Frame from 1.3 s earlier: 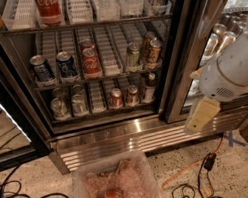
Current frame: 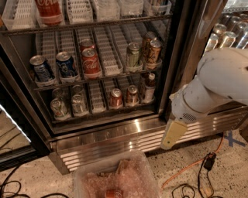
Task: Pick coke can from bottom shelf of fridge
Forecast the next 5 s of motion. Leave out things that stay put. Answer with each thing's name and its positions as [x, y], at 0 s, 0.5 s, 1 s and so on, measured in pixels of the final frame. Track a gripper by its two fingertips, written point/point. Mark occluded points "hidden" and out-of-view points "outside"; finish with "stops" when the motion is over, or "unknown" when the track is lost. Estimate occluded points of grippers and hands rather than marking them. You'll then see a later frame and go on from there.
gripper with yellow fingers: [165, 147]/[170, 97] [153, 154]/[162, 110] [146, 159]/[156, 119] [140, 157]/[153, 119] [135, 154]/[149, 119] [129, 151]/[146, 118] [125, 144]/[147, 113] [123, 139]/[149, 109] [122, 137]/[149, 109] [123, 126]/[151, 99] [124, 114]/[153, 90]

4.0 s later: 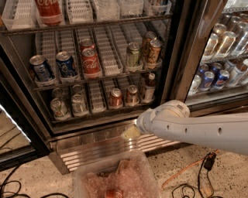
gripper with yellow fingers: [122, 137]/[149, 109] [123, 126]/[151, 99] [124, 114]/[153, 90] [126, 111]/[154, 87] [123, 116]/[151, 92] [118, 124]/[145, 99] [113, 129]/[139, 104] [110, 132]/[137, 109] [110, 133]/[137, 113] [109, 133]/[137, 116] [108, 133]/[136, 116]

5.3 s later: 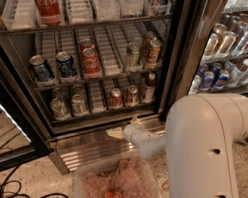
gripper with yellow fingers: [107, 132]/[135, 116] [106, 130]/[135, 113] [104, 127]/[134, 111] [102, 125]/[132, 108] [101, 124]/[130, 106] [99, 122]/[128, 104] [96, 119]/[126, 102] [95, 117]/[124, 99] [95, 115]/[124, 97] [95, 112]/[124, 96] [95, 110]/[124, 95]

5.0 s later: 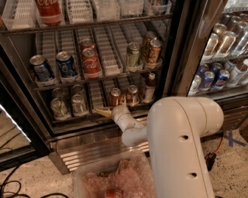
red coke can: [115, 97] [115, 98] [115, 98] [115, 97] [115, 97] [115, 96] [115, 91] [118, 93] [122, 99] [129, 102] [133, 103]
gripper with yellow fingers: [95, 110]/[124, 95] [99, 104]/[125, 95] [104, 101]/[124, 95] [107, 99]/[123, 95] [107, 99]/[123, 95] [107, 98]/[123, 93] [107, 92]/[123, 87] [110, 96]/[125, 88] [115, 105]/[130, 95] [122, 108]/[136, 97] [126, 110]/[139, 98]

